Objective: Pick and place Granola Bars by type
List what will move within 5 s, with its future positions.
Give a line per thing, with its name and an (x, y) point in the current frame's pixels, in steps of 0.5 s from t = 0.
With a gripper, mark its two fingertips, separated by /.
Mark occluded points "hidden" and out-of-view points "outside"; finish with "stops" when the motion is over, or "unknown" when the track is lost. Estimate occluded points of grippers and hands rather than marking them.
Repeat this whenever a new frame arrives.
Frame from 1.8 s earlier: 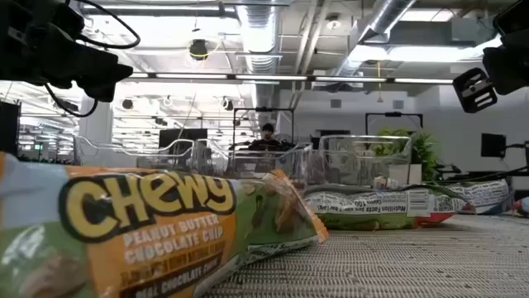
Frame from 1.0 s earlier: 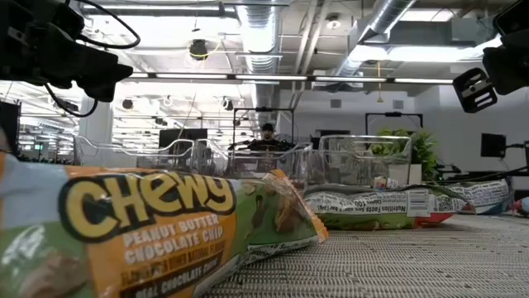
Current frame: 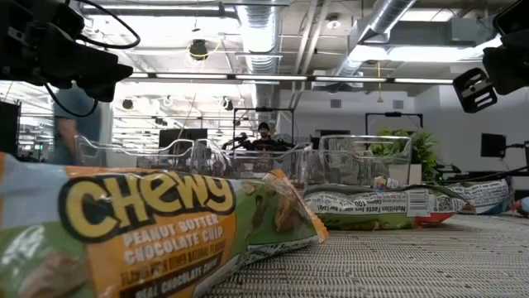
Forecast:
robot's left gripper: (131, 73)/(118, 64) (126, 72)/(113, 55) (121, 76)/(120, 51) (102, 92)/(108, 69) (80, 68)/(83, 48) outside outside outside outside outside outside

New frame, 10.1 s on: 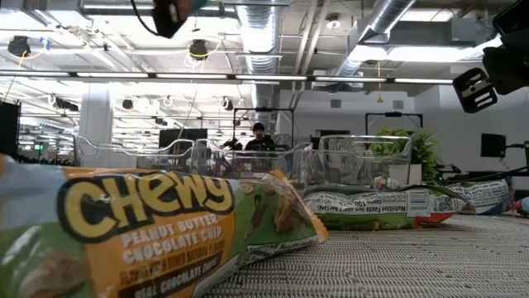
brown and white granola bar: (188, 4) (222, 46) (217, 65) (242, 108) (246, 140) hidden hidden hidden hidden hidden hidden
robot's left gripper: outside (224, 54)/(227, 49) (217, 72)/(221, 69) (242, 112)/(246, 111) (246, 143)/(248, 143) (241, 150)/(243, 151) (239, 151)/(243, 152) (252, 118)/(258, 117) (272, 62)/(277, 55) (284, 46)/(284, 38) (196, 36)/(171, 27)

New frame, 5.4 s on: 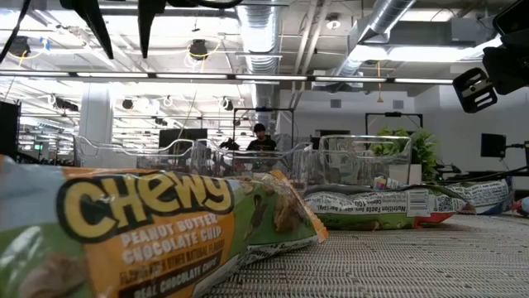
blue and red granola bar: hidden hidden hidden hidden hidden hidden (227, 8) (242, 1) (251, 39) (237, 87) (231, 113)
Chewy peanut butter granola bar: (149, 227) (149, 227) (149, 227) (157, 226) (165, 225) stops
green and red granola bar: (382, 208) (382, 208) (382, 208) (395, 209) (408, 209) stops
robot's left gripper: (145, 57)/(116, 58) (151, 106)/(123, 110) (155, 183)/(129, 189) (165, 199)/(138, 208) (159, 202)/(144, 207) (165, 165)/(152, 169) (242, 1)/outside outside (266, 35)/(268, 29) (236, 84)/(240, 81) (229, 98)/(233, 96)

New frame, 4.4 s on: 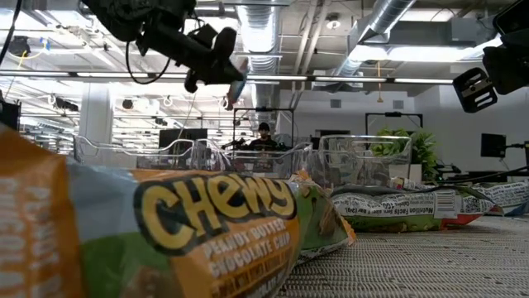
blue and red granola bar: (237, 84) (232, 109) (227, 135) (227, 147) hidden hidden hidden hidden hidden hidden hidden
robot's left gripper: (239, 82)/(242, 79) (232, 92)/(236, 90) (225, 134)/(229, 133) (225, 147)/(230, 146) (234, 140)/(240, 137) (276, 77)/(279, 67) (288, 30)/(285, 15) (281, 13)/outside (190, 99)/(164, 94) (181, 122)/(157, 128) (204, 158)/(181, 167)

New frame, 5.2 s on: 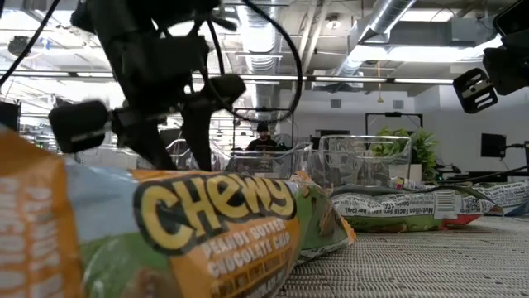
robot's left gripper: (208, 178)/(184, 189) (221, 188)/(199, 199) (209, 194)/(203, 197) (230, 151)/(227, 153) (223, 128)/(218, 128) (225, 145)/(196, 151) (229, 181)/(198, 192) (223, 185)/(195, 194) (222, 196)/(195, 205) (216, 199)/(196, 205) (209, 196)/(200, 198)

